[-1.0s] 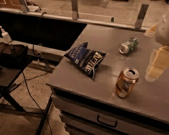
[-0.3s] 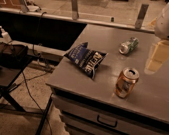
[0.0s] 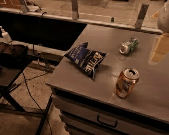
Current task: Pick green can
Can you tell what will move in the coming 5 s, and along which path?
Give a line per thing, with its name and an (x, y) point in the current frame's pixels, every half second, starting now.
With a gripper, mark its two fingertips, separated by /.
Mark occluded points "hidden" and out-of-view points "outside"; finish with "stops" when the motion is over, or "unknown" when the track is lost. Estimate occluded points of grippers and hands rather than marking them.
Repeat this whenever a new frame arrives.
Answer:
green soda can: (129, 46) (129, 46) (129, 46) (129, 46) (129, 46) (129, 46) (128, 45) (127, 44) (128, 42) (149, 37) hidden
robot gripper: (152, 64)/(151, 17) (156, 55)/(145, 14) (156, 51)/(139, 15) (153, 52)/(136, 16) (143, 52)/(127, 20) (137, 54)/(119, 25) (133, 53)/(117, 32) (130, 52)/(119, 38) (129, 50)/(120, 37) (151, 47)/(142, 31) outside

